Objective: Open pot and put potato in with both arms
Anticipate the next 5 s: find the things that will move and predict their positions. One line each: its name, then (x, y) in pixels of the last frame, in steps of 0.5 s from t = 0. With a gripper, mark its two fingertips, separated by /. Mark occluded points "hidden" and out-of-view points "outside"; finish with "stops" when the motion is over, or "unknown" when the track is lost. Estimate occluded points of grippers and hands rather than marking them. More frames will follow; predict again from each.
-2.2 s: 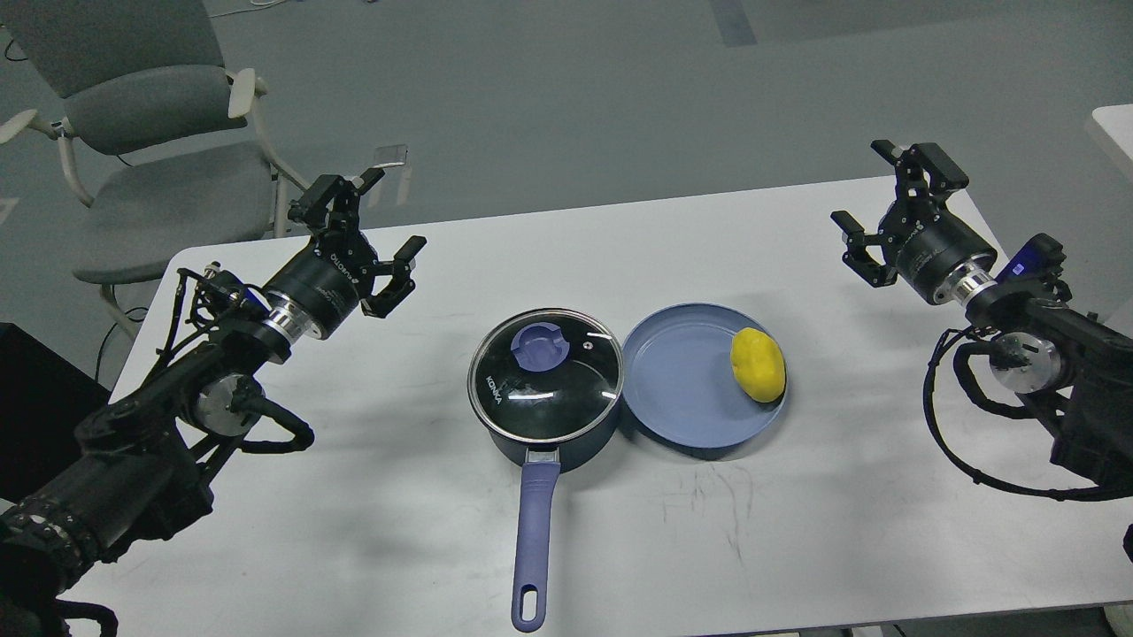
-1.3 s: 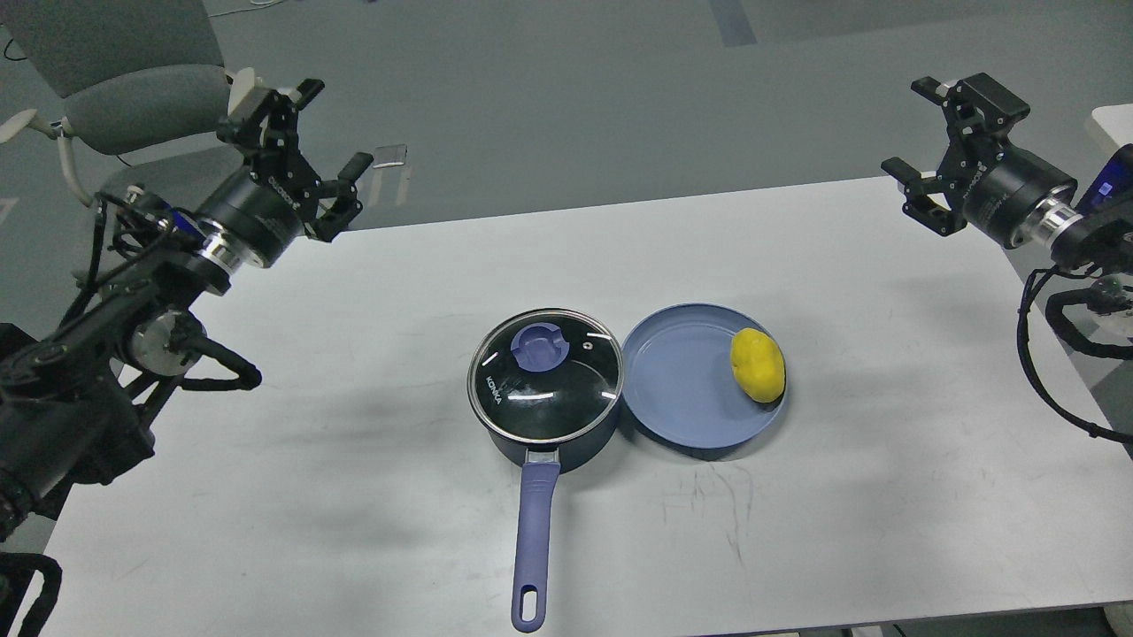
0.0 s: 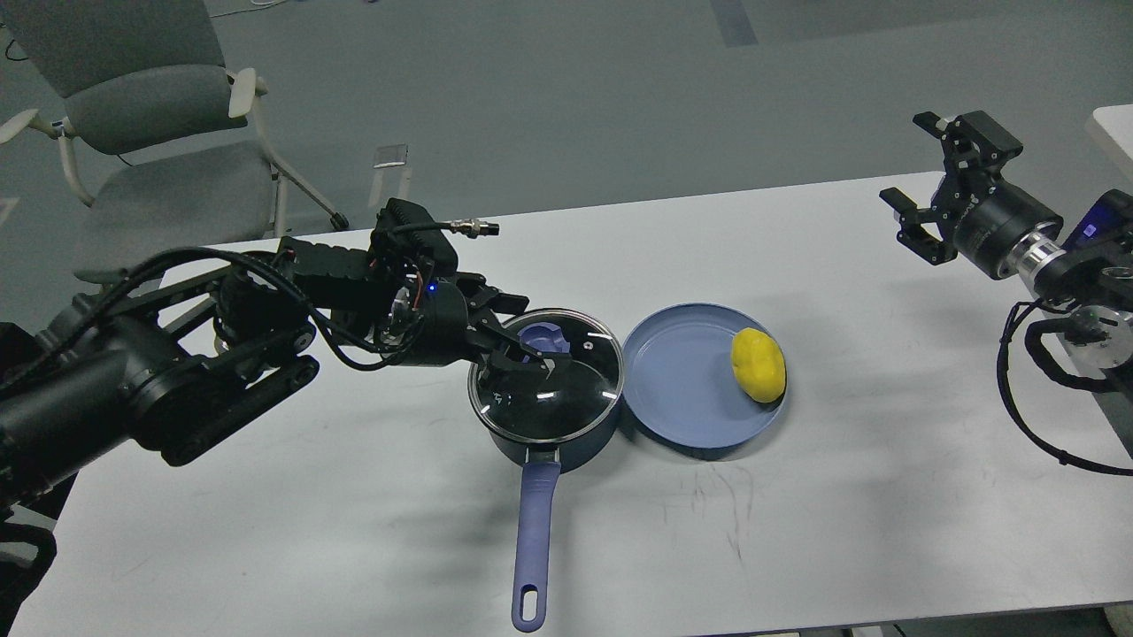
glass lid with blue knob: (545, 375) (545, 373) (544, 370) (466, 316) (325, 348) (294, 400) (297, 423) stops
robot's left gripper: (571, 361)/(532, 309) (563, 380)/(527, 333) (563, 359)/(545, 334) (478, 276)/(456, 254) (330, 340)/(304, 325) (307, 386)/(276, 372) (316, 405)/(263, 383) (302, 190)/(273, 224) (321, 165)/(301, 207) (331, 170)/(311, 211) (337, 174)/(318, 215)
robot's right gripper: (924, 116)/(889, 186) (924, 119)/(889, 189) (921, 124)/(887, 194) (919, 123)/(885, 193) (918, 124)/(884, 194) (918, 126)/(884, 195) (918, 126)/(884, 195) (796, 29)/(804, 98) (688, 248)/(741, 240) (729, 329)/(786, 319) (726, 353)/(783, 342)

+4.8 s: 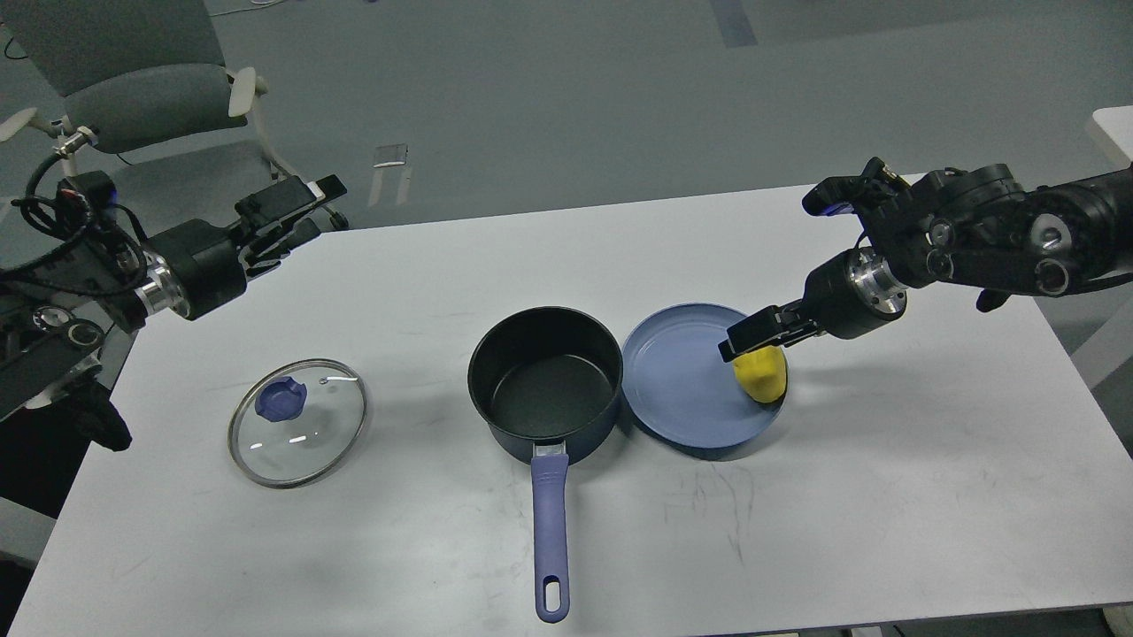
yellow potato: (758, 364) (758, 364) (758, 364) (748, 358) (693, 324) (545, 327) (556, 336) (568, 345) (541, 378) (551, 393) (552, 395)
robot's left gripper: (337, 174)/(318, 215) (337, 174)/(318, 216) (335, 175)/(315, 216) (331, 176)/(311, 218) (330, 175)/(310, 217) (329, 175)/(310, 216) (333, 175)/(313, 217) (333, 176)/(313, 218) (333, 178)/(313, 219) (338, 167)/(329, 216) (344, 157)/(361, 220)
robot's right gripper: (727, 347)/(784, 337) (733, 359)/(790, 347) (740, 368)/(781, 359) (744, 361)/(768, 356) (686, 316)/(711, 309) (534, 314)/(562, 307) (545, 324)/(576, 318) (554, 342)/(599, 333) (543, 333)/(604, 325) (550, 150)/(603, 182) (799, 26)/(789, 103)

